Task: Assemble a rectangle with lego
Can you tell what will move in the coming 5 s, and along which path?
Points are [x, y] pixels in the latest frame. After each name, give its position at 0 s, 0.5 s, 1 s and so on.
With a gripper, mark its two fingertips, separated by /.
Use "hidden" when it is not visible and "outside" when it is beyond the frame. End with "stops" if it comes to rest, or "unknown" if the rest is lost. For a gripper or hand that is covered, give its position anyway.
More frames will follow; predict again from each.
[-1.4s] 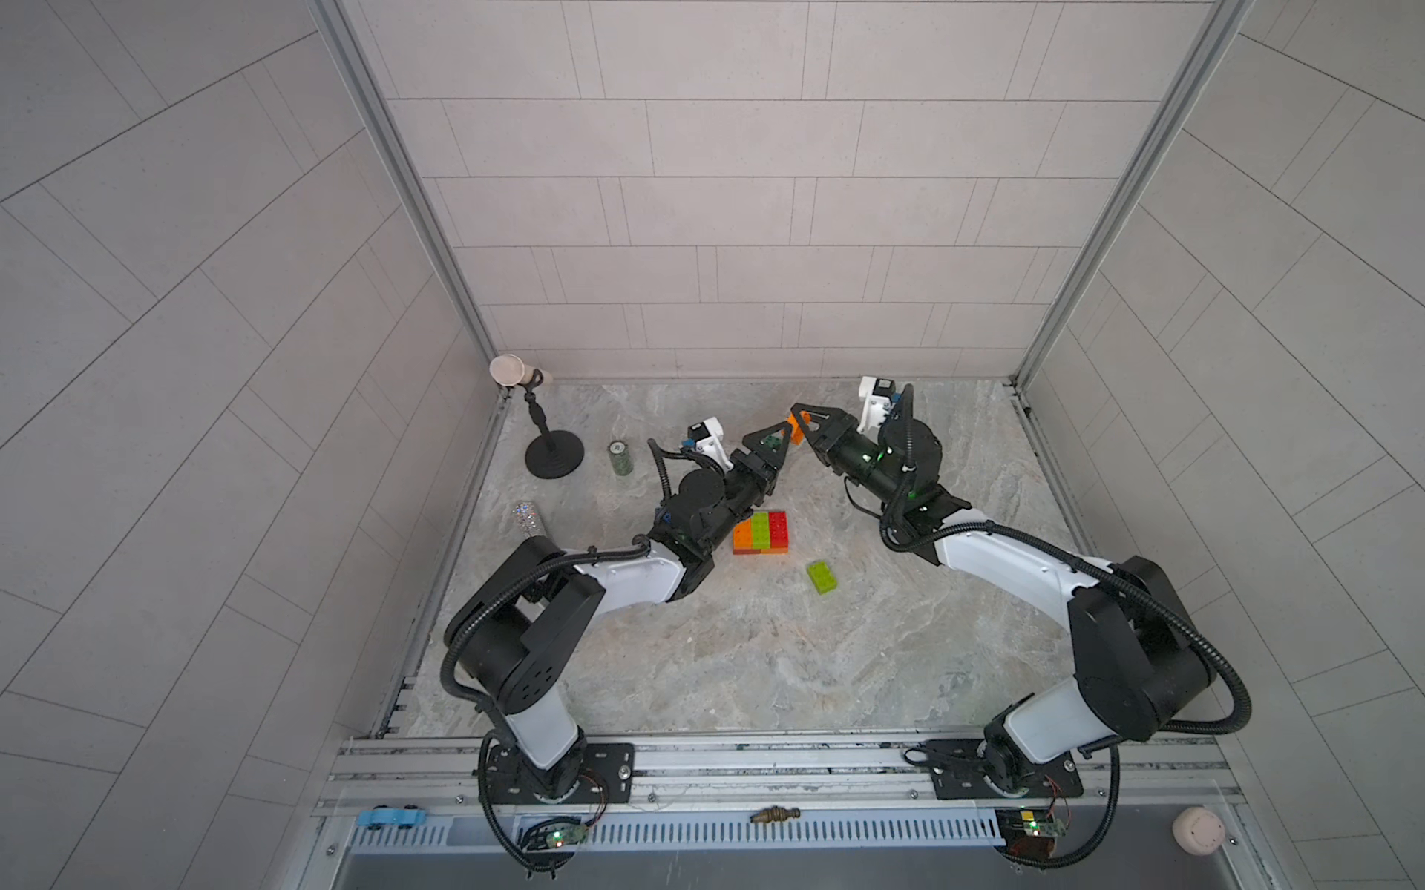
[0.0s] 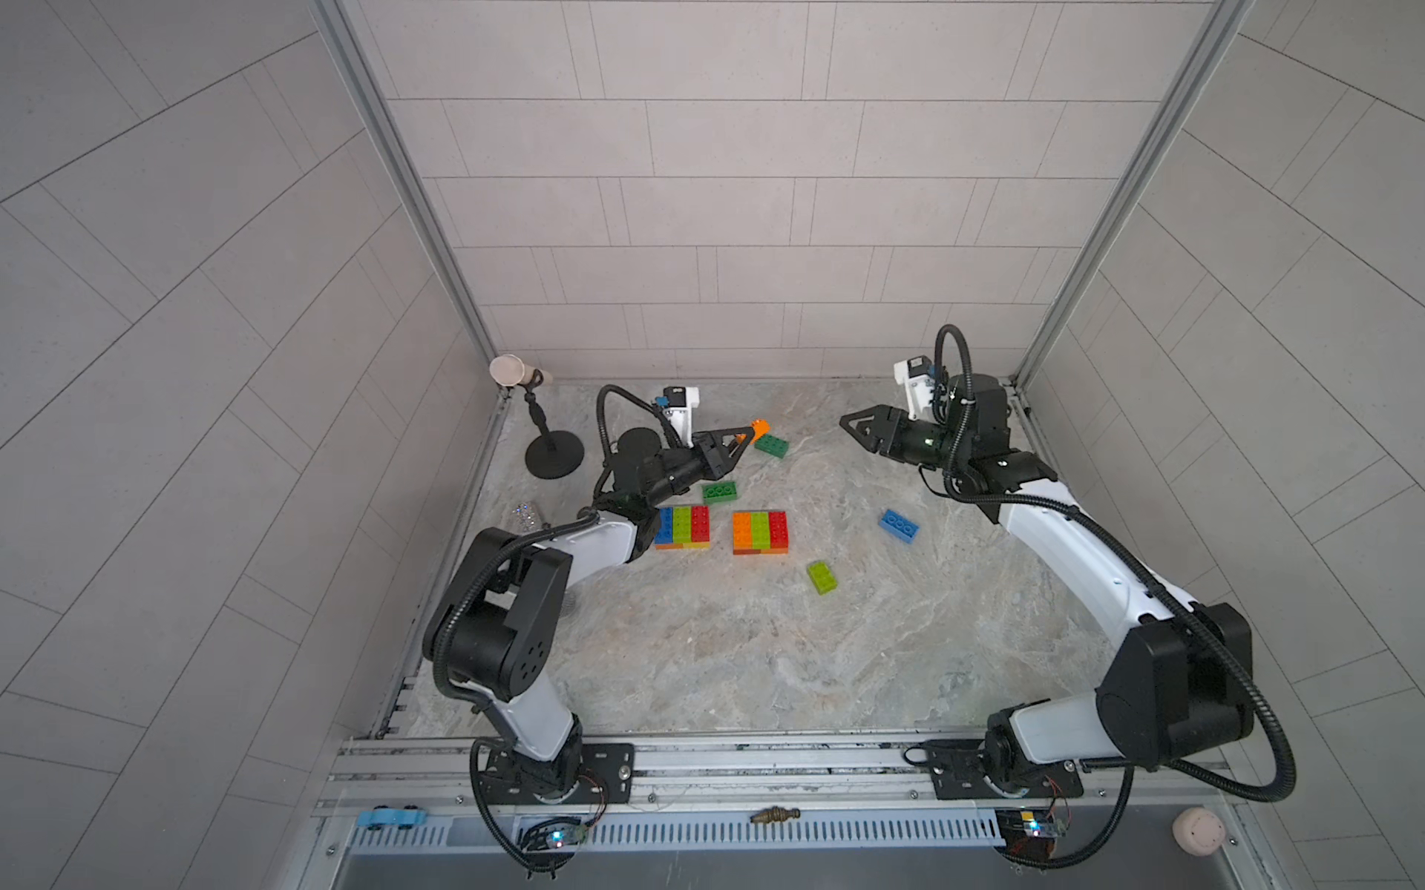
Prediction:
orange lego brick: [755, 429] [763, 470] [772, 512] [777, 535] [777, 533] [790, 550] [852, 578] [841, 597] hidden hidden hidden
left gripper: [750, 427]/[755, 436] [759, 467]/[761, 480] [768, 506]/[767, 523] [773, 529]/[771, 549] [774, 526]/[772, 548] [776, 522]/[773, 544] [750, 498]/[742, 516] [721, 477]/[713, 504] stops
right gripper: [839, 418]/[846, 425] [823, 460]/[826, 475] [807, 502]/[807, 526] [796, 527]/[792, 556] [792, 527]/[786, 555] [799, 544]/[794, 567] [859, 574]/[849, 595] [851, 597]/[837, 611] [845, 599]/[828, 612] stops

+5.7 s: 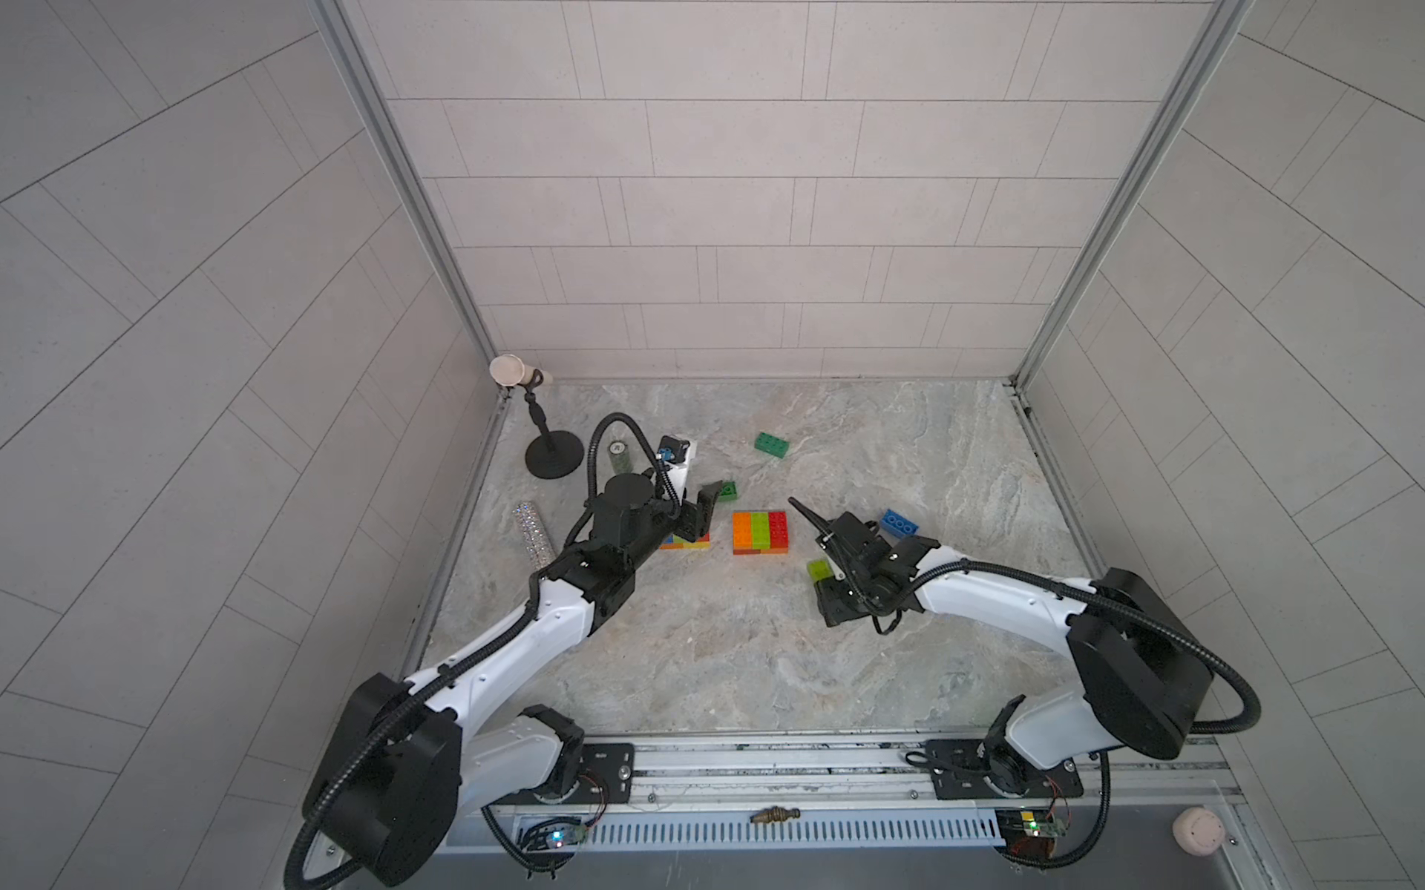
dark green lego brick: [770, 445] [770, 445] [770, 445] [770, 445] [770, 445] hidden hidden hidden hidden [893, 563] hidden
left gripper: [724, 481]/[712, 507] [705, 476]/[700, 509] [699, 479]/[696, 511] [719, 495]/[711, 526] [704, 488]/[699, 521] [697, 487]/[693, 521] [695, 489]/[690, 525] [692, 489]/[688, 525] [688, 492]/[684, 530] [768, 534]/[755, 565] [779, 536]/[763, 568]
right gripper: [839, 585]/[819, 599] [898, 526]/[885, 549] [903, 496]/[891, 525] [885, 494]/[872, 518] [819, 451]/[817, 479] [781, 441]/[786, 467] [753, 441]/[764, 465] [755, 436]/[764, 461] [768, 438]/[779, 465] [875, 558]/[915, 567] [877, 576]/[917, 590]

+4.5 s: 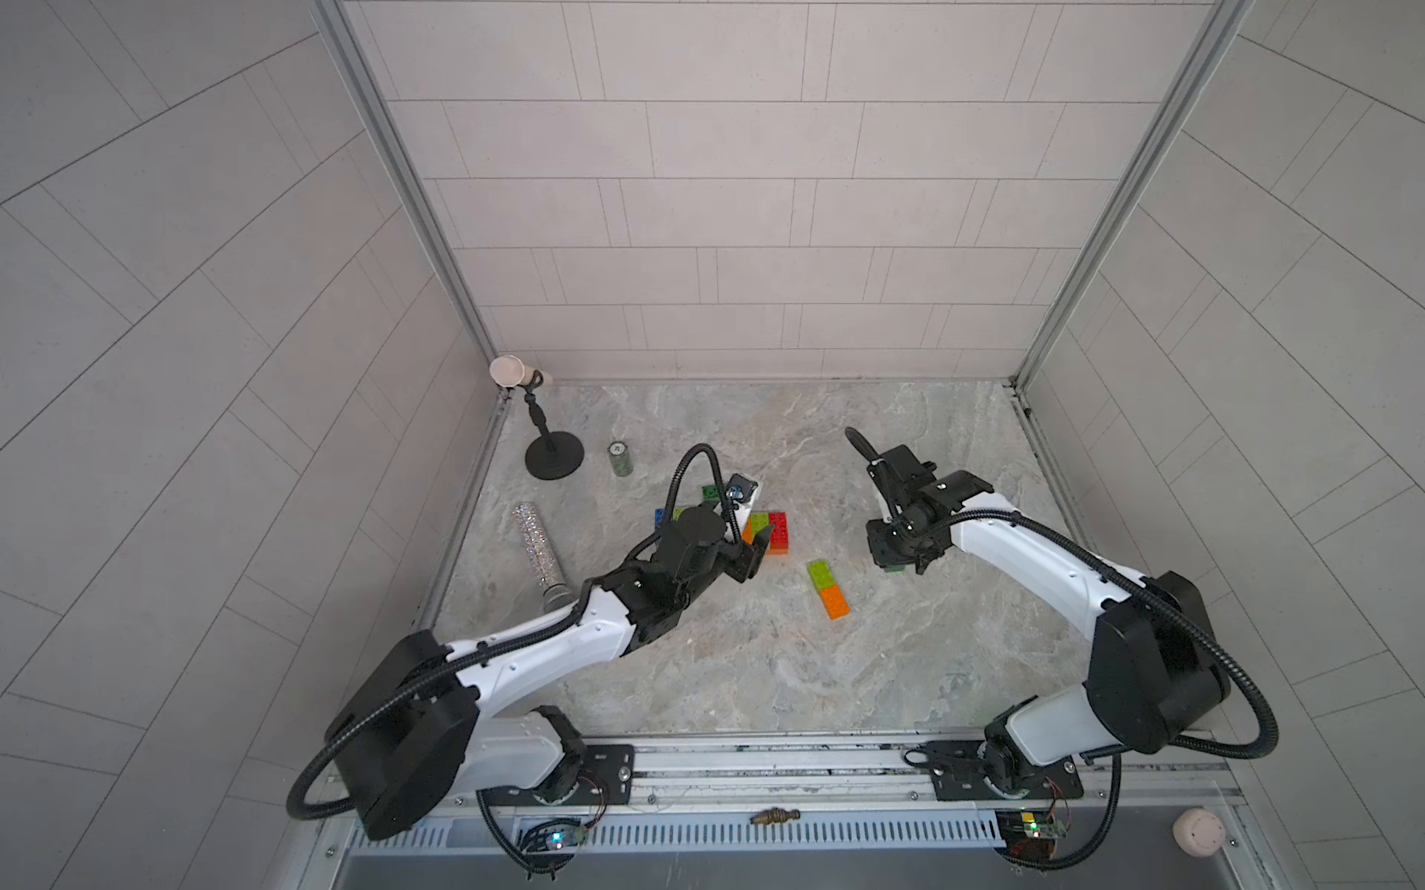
dark green lego brick: [893, 563] hidden hidden [906, 605] [897, 590] [897, 590] [895, 590] [899, 623] [899, 623] [904, 625] [902, 592]
left gripper: [768, 534]/[755, 565] [779, 536]/[763, 568] [789, 537]/[771, 572] [797, 538]/[777, 574] [797, 538]/[777, 574] [797, 538]/[777, 574] [795, 538]/[775, 574] [786, 550]/[768, 578] [788, 550]/[768, 581] [790, 547]/[770, 581] [753, 527]/[739, 563]
right gripper: [875, 558]/[915, 567] [877, 576]/[917, 590] [878, 593]/[918, 612] [886, 599]/[926, 623] [872, 570]/[922, 597] [869, 573]/[923, 601] [871, 576]/[917, 601] [873, 619]/[924, 616] [875, 614]/[926, 619] [880, 619]/[929, 625] [882, 594]/[926, 594]

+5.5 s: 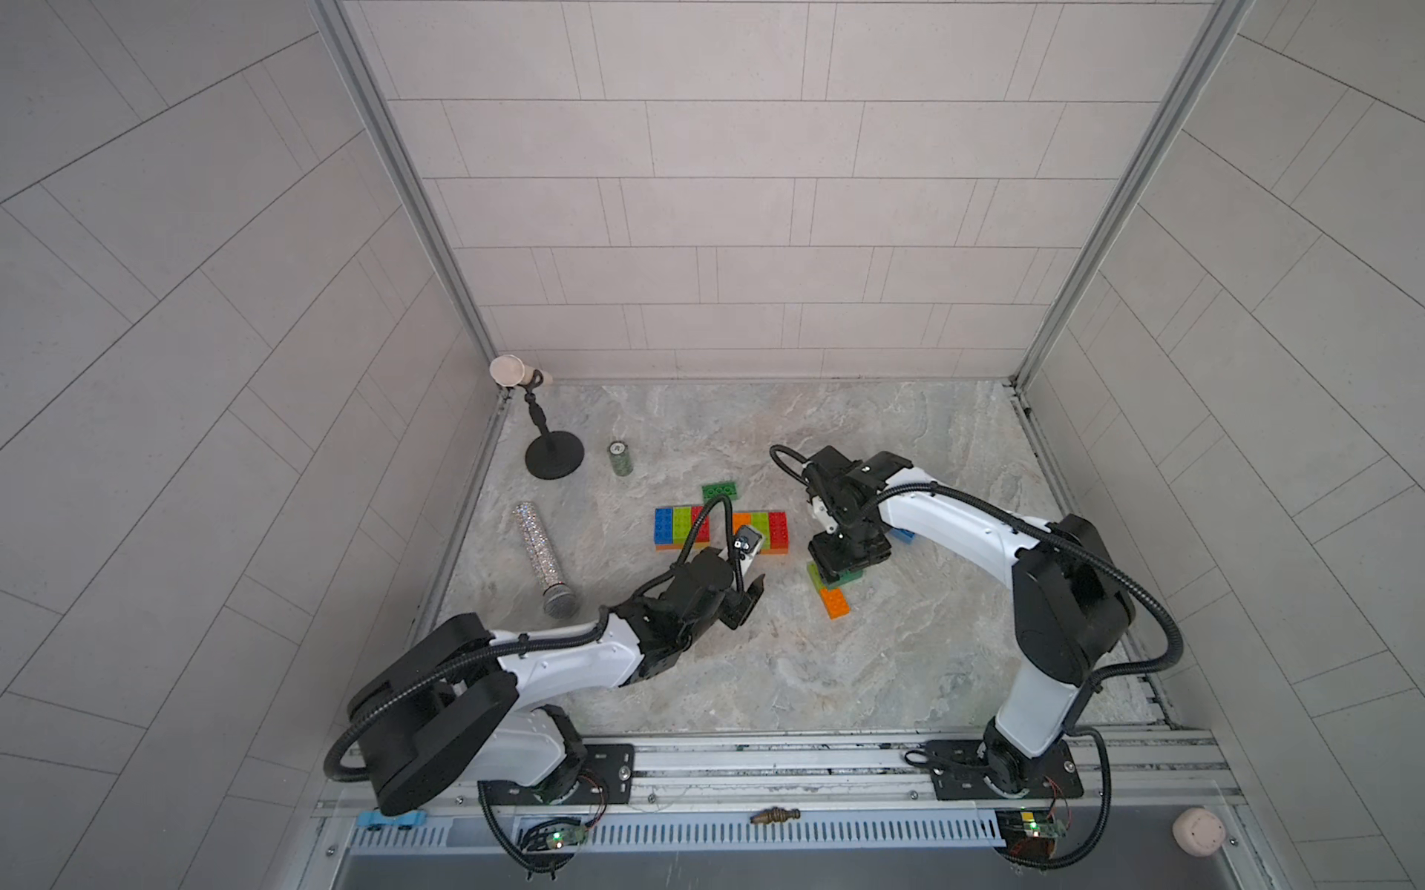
left gripper: [764, 576]/[748, 605] [766, 574]/[750, 605] [768, 572]/[753, 605] [768, 572]/[753, 605] [768, 572]/[753, 605] [768, 571]/[753, 604] [765, 565]/[750, 599] [757, 556]/[743, 589] [751, 552]/[737, 583] [763, 545]/[747, 576] [778, 543]/[763, 573]
right gripper: [822, 576]/[862, 563] [819, 579]/[859, 565] [817, 581]/[857, 567] [817, 581]/[857, 567] [817, 581]/[857, 567] [819, 584]/[858, 570] [822, 590]/[859, 574] [819, 593]/[857, 577] [812, 600]/[851, 582] [836, 561]/[879, 550] [873, 520]/[917, 517]

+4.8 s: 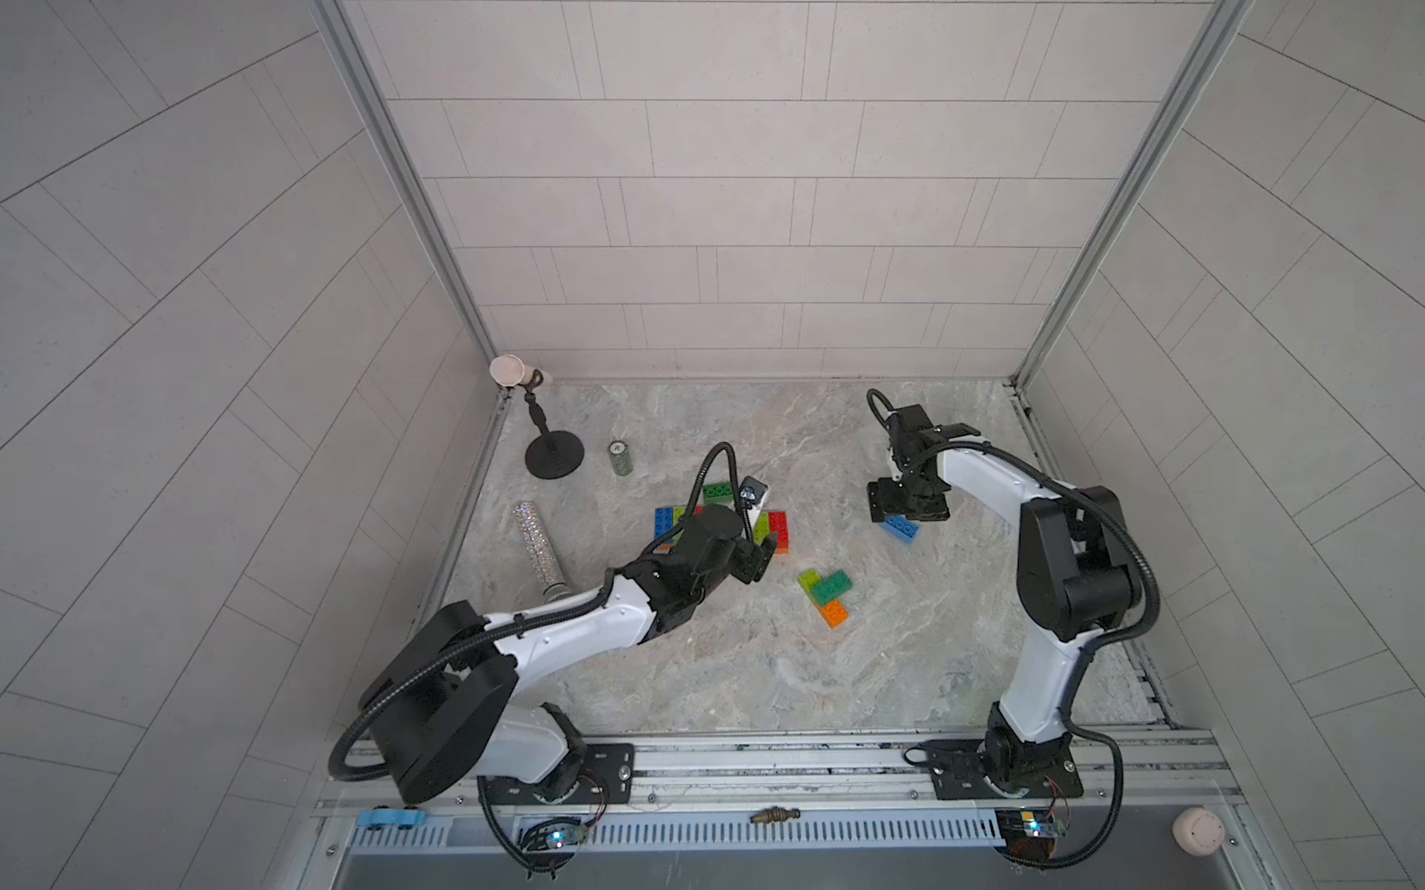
blue lego brick: [897, 525] [897, 530] [868, 512] [839, 494] [815, 486] [798, 494] [784, 501] hidden hidden hidden hidden
left gripper: [775, 538]/[759, 570] [784, 550]/[768, 578] [797, 535]/[784, 556] [811, 520]/[799, 534] [817, 508]/[806, 518] [809, 499]/[800, 511] [801, 500]/[791, 514] [785, 542]/[771, 557] [769, 583]/[751, 600] [750, 611]/[729, 630] [715, 585]/[703, 612]
right gripper: [875, 518]/[920, 516] [871, 523]/[913, 518] [847, 501]/[879, 505] [824, 478]/[846, 491] [804, 467]/[820, 485] [788, 472]/[803, 490] [778, 477]/[793, 494] [793, 479]/[806, 495] [807, 481]/[820, 496] [811, 491]/[822, 506] [767, 533]/[778, 553]

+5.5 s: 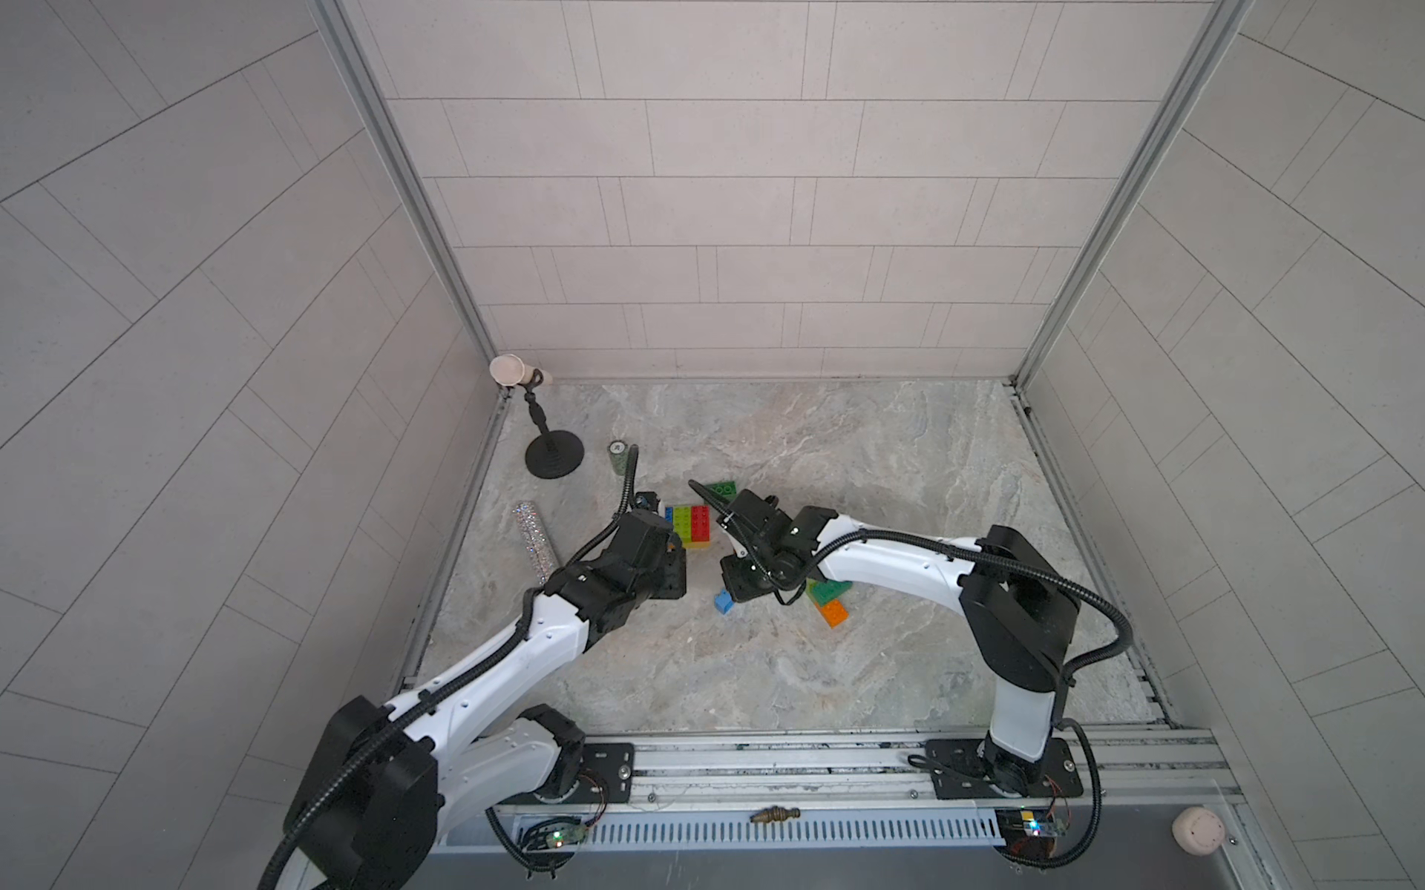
blue lego brick: [730, 594] [730, 594] [730, 594] [727, 591] [715, 581] [717, 590] hidden [785, 491] [805, 477] [835, 465] [890, 512]
left gripper: [679, 558]/[677, 594] [686, 561]/[684, 596] [685, 563]/[681, 599] [686, 566]/[682, 601] [701, 570]/[698, 606] [728, 581]/[718, 614] [759, 547]/[749, 567] [800, 506]/[791, 513] [817, 486]/[807, 496] [827, 488]/[818, 499] [809, 507]/[801, 521]
right gripper: [724, 574]/[735, 601] [755, 594]/[766, 623] [750, 592]/[761, 622] [746, 586]/[757, 617] [750, 570]/[759, 601] [770, 561]/[777, 591] [791, 529]/[798, 550] [806, 489]/[816, 499] [798, 465]/[812, 478] [813, 448]/[830, 464] [869, 502]/[896, 509]

